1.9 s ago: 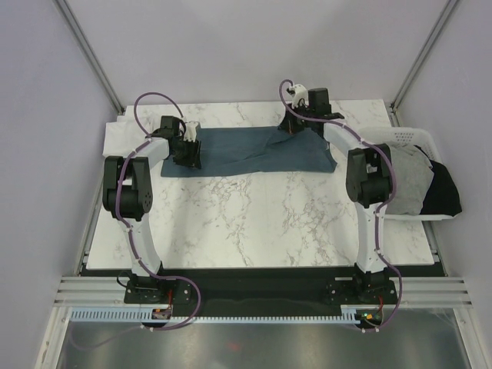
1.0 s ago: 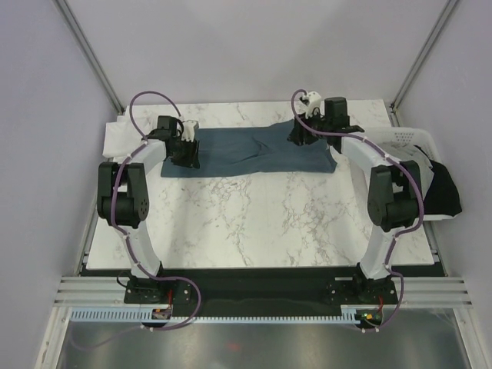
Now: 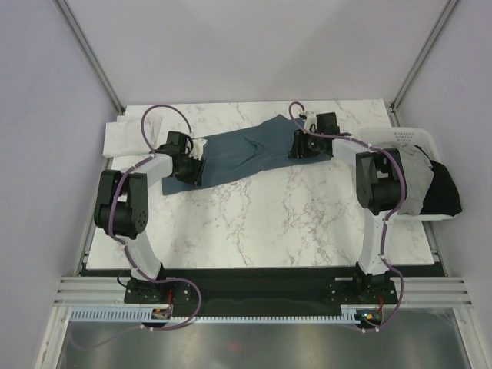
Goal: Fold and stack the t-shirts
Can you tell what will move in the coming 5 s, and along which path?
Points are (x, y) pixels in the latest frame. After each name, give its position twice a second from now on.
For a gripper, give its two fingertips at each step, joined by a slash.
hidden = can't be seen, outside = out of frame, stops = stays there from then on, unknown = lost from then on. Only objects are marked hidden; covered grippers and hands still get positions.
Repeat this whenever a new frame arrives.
dark blue t-shirt: (246, 154) (240, 159) (239, 160) (239, 161) (243, 167) (252, 177) (260, 185) (263, 189) stops
robot's left gripper: (193, 181)/(201, 184) (194, 196)/(201, 200) (188, 177)/(196, 182) (189, 183)/(195, 187) (209, 197)/(214, 203) (246, 214)/(248, 222) (269, 222)/(269, 230) (275, 228)/(276, 236) (276, 226)/(277, 236) (267, 199)/(273, 220) (235, 183)/(246, 197)
robot's right gripper: (290, 156)/(298, 155) (288, 144)/(296, 143) (293, 135)/(302, 134) (290, 148)/(299, 148) (287, 143)/(295, 143) (277, 127)/(286, 127) (271, 128)/(280, 128) (262, 128)/(272, 127) (254, 127)/(266, 125) (296, 99)/(310, 99) (286, 152)/(297, 155)

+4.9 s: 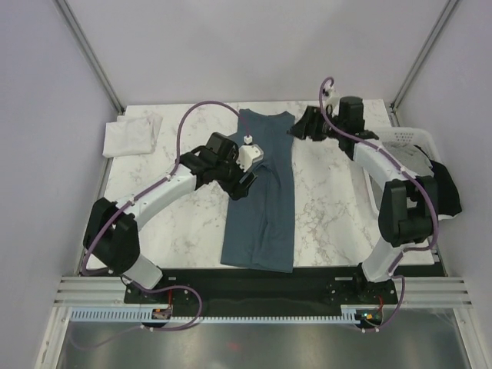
dark blue t-shirt: (261, 191) (261, 191) (262, 189) (263, 183) stops
robot's left gripper: (236, 179)/(247, 195) (234, 186)/(246, 194) (239, 183)/(250, 190) (243, 176)/(254, 182) (235, 171)/(247, 178) (219, 215)/(232, 215) (224, 221)/(235, 219) (226, 237)/(234, 233) (230, 244)/(236, 242) (232, 245)/(236, 244) (234, 245)/(234, 245)
robot's right gripper: (288, 132)/(300, 132) (280, 157)/(289, 160) (274, 163)/(283, 167) (272, 155)/(281, 159) (282, 152)/(293, 153) (292, 208)/(303, 212) (296, 229)/(309, 233) (291, 247)/(304, 251) (291, 248)/(301, 252) (290, 246)/(297, 249) (294, 246)/(294, 246)

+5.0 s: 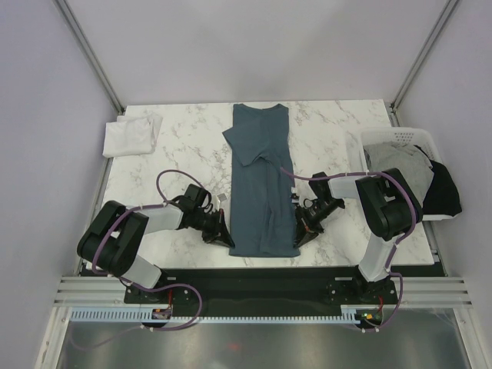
dark blue t-shirt: (263, 181) (263, 171) (262, 156) (261, 151) (261, 148) stops
robot's left gripper: (234, 245)/(234, 245) (236, 225)/(236, 225) (236, 175)/(236, 175) (237, 158)/(237, 158) (237, 150)/(237, 150) (233, 143)/(240, 141) (227, 168)/(237, 164) (227, 186)/(237, 181) (227, 186)/(237, 181) (227, 186)/(236, 180) (231, 185)/(234, 182)
robot's right gripper: (294, 246)/(294, 246) (297, 227)/(297, 227) (290, 178)/(290, 178) (285, 153)/(285, 153) (284, 148)/(284, 148) (284, 143)/(289, 143) (289, 157)/(295, 157) (288, 181)/(294, 182) (291, 187)/(297, 187) (288, 185)/(294, 187) (289, 184)/(292, 185)

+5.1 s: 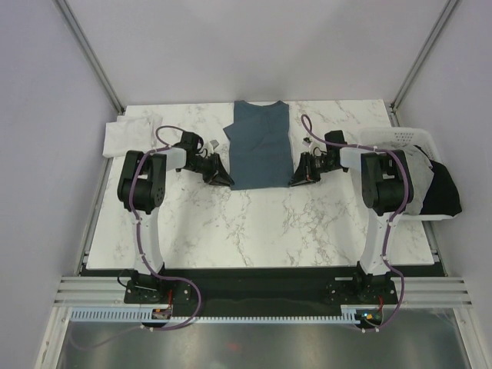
dark blue t-shirt: (261, 146) (259, 148) (255, 155) (253, 158) (253, 154) (250, 151) (248, 149) (248, 149) (248, 149) (250, 149) (253, 150)
robot's left gripper: (232, 185)/(234, 184) (232, 183)/(232, 183) (227, 168)/(227, 168) (225, 179)/(225, 179) (225, 138)/(225, 138) (213, 133)/(226, 129) (212, 136)/(225, 131) (205, 154)/(211, 141) (210, 154)/(214, 141) (230, 154)/(241, 145) (238, 155)/(238, 155)
robot's right gripper: (290, 184)/(291, 184) (291, 187)/(291, 187) (297, 177)/(297, 177) (290, 178)/(290, 178) (277, 127)/(277, 127) (269, 131)/(276, 130) (269, 118)/(274, 117) (254, 136)/(255, 140) (253, 142)/(254, 146) (258, 151)/(262, 154) (259, 152)/(263, 155)

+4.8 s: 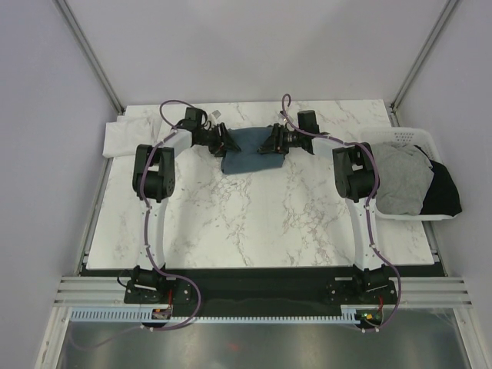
dark blue t-shirt: (252, 150) (250, 151) (223, 149) (182, 146) (169, 138) (154, 132) (142, 129) (139, 127) (132, 126) (128, 131) (128, 134)
robot's left gripper: (236, 155)/(241, 151) (235, 156)/(235, 156) (209, 147)/(209, 147) (165, 138)/(165, 138) (150, 126)/(150, 126) (133, 124)/(133, 124) (120, 116)/(120, 116) (123, 114)/(123, 114) (115, 111)/(115, 111) (112, 130)/(112, 130) (108, 129)/(131, 135)
robot's right gripper: (259, 152)/(263, 155) (263, 154)/(268, 156) (280, 134)/(288, 131) (283, 144)/(291, 141) (287, 146)/(295, 144) (289, 146)/(296, 145) (290, 149)/(297, 148) (290, 150)/(297, 150) (291, 151)/(298, 150) (293, 153)/(299, 153) (294, 153)/(301, 153)

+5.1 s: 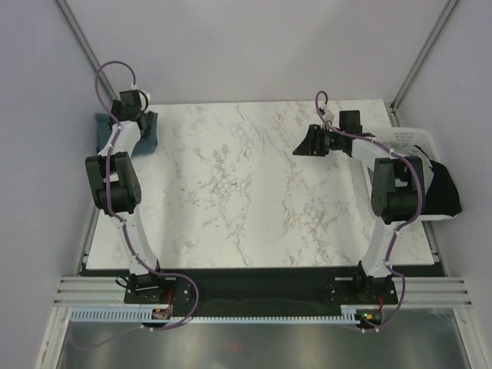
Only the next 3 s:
robot's left gripper: (115, 127)/(138, 134) (154, 123)/(178, 124) (126, 121)/(151, 120) (104, 124)/(128, 121) (109, 125)/(131, 121) (117, 130)/(139, 127) (142, 103)/(169, 105)
robot's right gripper: (294, 153)/(301, 153) (312, 127)/(331, 123) (317, 143)/(339, 136) (323, 147)/(344, 141) (331, 152)/(352, 148) (333, 154)/(353, 150) (338, 150)/(358, 152)

